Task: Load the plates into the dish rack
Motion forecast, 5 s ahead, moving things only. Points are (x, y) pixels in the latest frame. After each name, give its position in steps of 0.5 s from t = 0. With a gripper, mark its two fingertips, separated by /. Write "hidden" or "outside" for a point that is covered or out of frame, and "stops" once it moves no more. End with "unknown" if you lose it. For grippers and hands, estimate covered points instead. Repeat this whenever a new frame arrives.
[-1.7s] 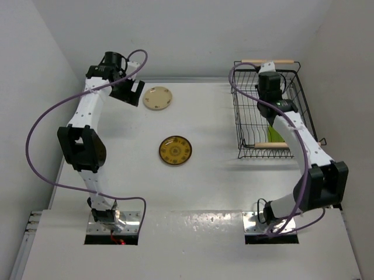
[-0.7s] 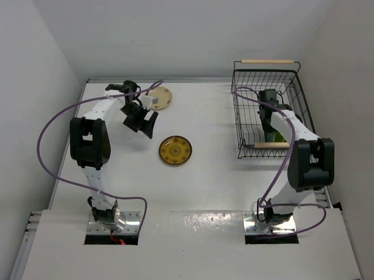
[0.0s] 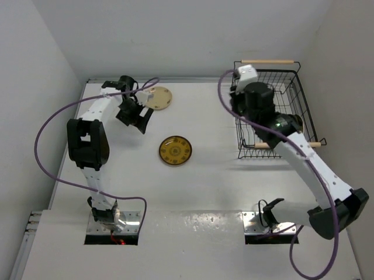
yellow plate with dark rim: (175, 150) (175, 150) (174, 150) (173, 149) (244, 96) (266, 93) (266, 110) (266, 127) stops
robot's left gripper: (129, 125)/(144, 132) (113, 122)/(130, 129) (112, 125)/(129, 131) (112, 125)/(130, 131) (112, 125)/(129, 131) (113, 125)/(130, 131) (113, 125)/(130, 131) (113, 125)/(130, 131) (118, 118)/(135, 123) (133, 106)/(148, 106) (135, 103)/(151, 103)
robot's right gripper: (232, 100)/(235, 99) (178, 141)/(191, 139) (186, 151)/(193, 151) (190, 142)/(190, 142) (261, 80)/(261, 80) (284, 110)/(284, 110) (277, 119)/(277, 119) (273, 125)/(276, 124) (263, 105)/(284, 101) (243, 104)/(264, 105) (230, 115)/(250, 116)

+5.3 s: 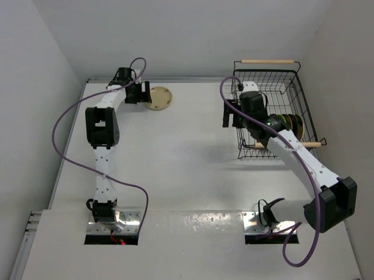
cream plate: (157, 98) (165, 103) (168, 105) (181, 112) (188, 122) (195, 109) (251, 94) (264, 123) (261, 129) stops
robot's left gripper: (138, 102)/(151, 101) (154, 101)/(154, 101) (156, 87)/(156, 87) (169, 100)/(169, 100) (179, 108)/(179, 108) (168, 95)/(179, 106) (137, 82)/(155, 92) (135, 90)/(154, 99) (134, 90)/(153, 99) (133, 90)/(151, 99) (132, 106)/(150, 116)
robot's right gripper: (226, 118)/(245, 117) (227, 115)/(247, 114) (205, 121)/(222, 118) (194, 128)/(207, 125) (197, 120)/(207, 117) (206, 112)/(206, 112) (275, 92)/(275, 92) (273, 124)/(273, 124) (264, 128)/(275, 127) (275, 106)/(299, 111) (272, 151)/(290, 163)

